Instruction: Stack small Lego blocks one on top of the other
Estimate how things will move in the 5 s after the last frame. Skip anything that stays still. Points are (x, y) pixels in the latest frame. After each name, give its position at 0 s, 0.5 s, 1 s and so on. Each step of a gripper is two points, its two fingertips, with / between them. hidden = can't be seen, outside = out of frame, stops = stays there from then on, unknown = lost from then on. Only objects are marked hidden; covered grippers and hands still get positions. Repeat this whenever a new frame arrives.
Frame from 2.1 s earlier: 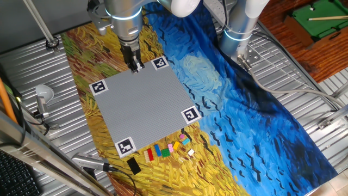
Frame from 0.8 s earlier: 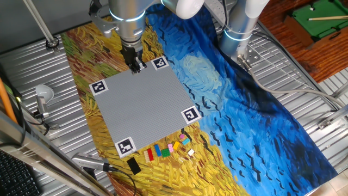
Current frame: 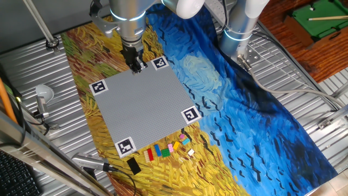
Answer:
gripper: (135, 74)/(135, 74) (135, 73)/(135, 73) (129, 68)/(129, 68) (118, 67)/(118, 67) (118, 67)/(118, 67) (118, 67)/(118, 67) (119, 68)/(119, 68) (125, 86)/(125, 86) (129, 95)/(129, 95) (131, 97)/(131, 97) (138, 116)/(138, 116)

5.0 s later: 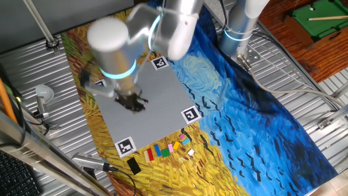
gripper: (136, 113)/(136, 113) (140, 118)/(140, 118) (140, 119)/(140, 119) (141, 137)/(141, 137) (140, 144)/(138, 144) (140, 142)/(136, 141) (140, 143)/(135, 142) (137, 154)/(128, 151) (139, 155)/(130, 152) stops

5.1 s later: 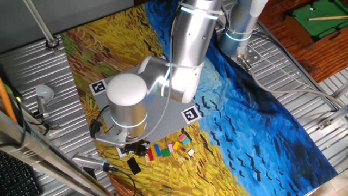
black Lego plate: (134, 166) (134, 166) (134, 166) (134, 166) (134, 166) (134, 166) (134, 166) (135, 166) (139, 166) (142, 165) (143, 165)
gripper: (140, 156)/(130, 153) (140, 156)/(130, 155) (140, 160)/(131, 159) (139, 163)/(129, 161) (141, 165)/(128, 162) (143, 165)/(129, 162) (145, 166)/(130, 163) (147, 166)/(132, 163) (151, 165)/(137, 162) (154, 165)/(140, 161) (157, 164)/(143, 160)

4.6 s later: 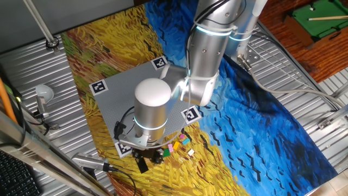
black Lego plate: (142, 165) (143, 165) (143, 164) (144, 164) (144, 164) (143, 166) (143, 167) (142, 166) (140, 166) (135, 165) (135, 165)
gripper: (155, 164)/(141, 161) (156, 164)/(142, 160) (153, 165)/(139, 162) (152, 166)/(137, 163) (152, 166)/(137, 163) (149, 166)/(140, 164) (148, 166)/(141, 164) (148, 166)/(141, 165) (146, 165)/(139, 163) (142, 158)/(138, 157) (139, 159)/(138, 159)

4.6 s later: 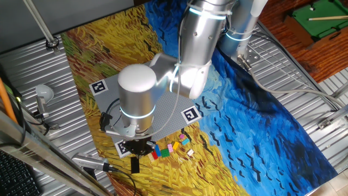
gripper: (141, 157)/(139, 157) (138, 160)/(137, 159) (142, 161)/(134, 160) (146, 162)/(131, 160) (146, 163)/(131, 160) (145, 165)/(131, 162) (147, 166)/(133, 164) (150, 165)/(135, 163) (148, 166)/(136, 163) (146, 166)/(137, 164) (143, 166)/(136, 165)

